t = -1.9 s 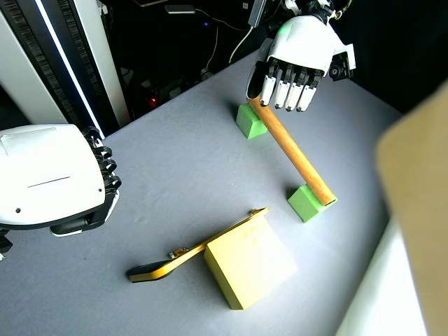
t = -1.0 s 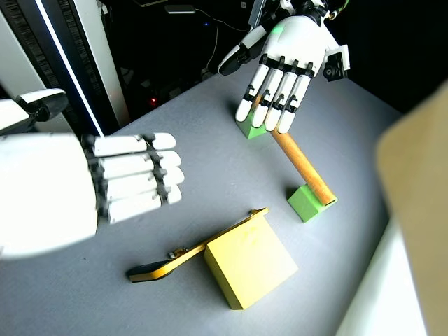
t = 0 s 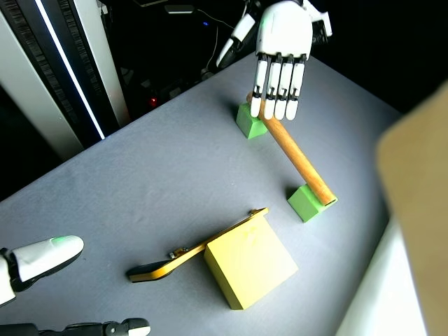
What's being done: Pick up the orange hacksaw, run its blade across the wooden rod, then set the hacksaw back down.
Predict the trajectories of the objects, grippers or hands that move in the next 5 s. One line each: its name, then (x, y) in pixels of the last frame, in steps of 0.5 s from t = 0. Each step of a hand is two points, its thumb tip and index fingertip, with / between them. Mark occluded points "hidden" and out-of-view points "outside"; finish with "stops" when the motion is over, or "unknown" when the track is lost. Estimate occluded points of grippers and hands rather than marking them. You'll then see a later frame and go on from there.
orange hacksaw: (195, 249) (195, 249) (195, 249) (195, 249) (195, 249) (195, 249) (195, 249) (195, 248) (186, 215) (190, 220) (221, 216)
left robot hand: (83, 244)/(150, 327) (90, 255)/(165, 317) (130, 233)/(197, 291) (143, 230)/(206, 288) (156, 227)/(215, 285) (167, 224)/(223, 282) (169, 226)/(224, 283) (179, 247)/(223, 280) (175, 223)/(194, 223) (182, 225)/(200, 220) (209, 218)/(228, 217)
right robot hand: (218, 66)/(254, 116) (212, 48)/(246, 97) (214, 50)/(247, 98) (214, 55)/(247, 102) (215, 61)/(248, 107) (216, 65)/(248, 110) stops

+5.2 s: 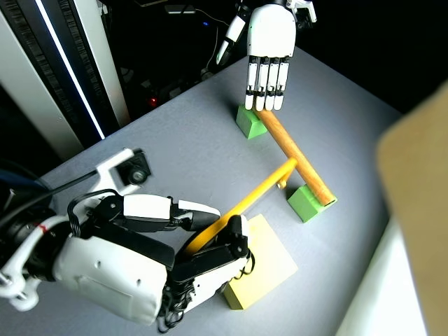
orange hacksaw: (234, 214) (249, 200) (274, 171) (280, 166) (282, 160) (283, 150) (290, 139) (287, 138) (276, 144) (264, 151) (259, 157)
left robot hand: (220, 216)/(239, 216) (240, 202)/(259, 203) (263, 172)/(283, 172) (272, 166)/(288, 167) (274, 160)/(290, 160) (270, 152)/(284, 152) (272, 144)/(285, 144) (268, 146)/(281, 146) (257, 154)/(270, 154) (247, 162)/(259, 163) (241, 166)/(254, 166)

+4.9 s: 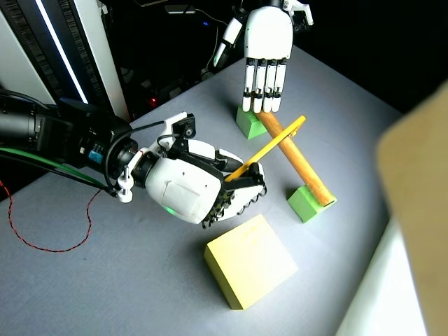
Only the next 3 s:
orange hacksaw: (261, 154) (253, 171) (211, 203) (204, 207) (198, 201) (212, 217) (212, 217)
left robot hand: (243, 164)/(255, 164) (232, 174)/(247, 174) (192, 203)/(205, 207) (186, 207)/(196, 211) (178, 203)/(186, 208) (185, 169)/(201, 262) (202, 128)/(246, 183)
right robot hand: (214, 66)/(246, 111) (214, 66)/(246, 111) (214, 66)/(246, 112) (216, 69)/(246, 116) (219, 73)/(244, 122) (209, 58)/(228, 107) (212, 62)/(227, 108)

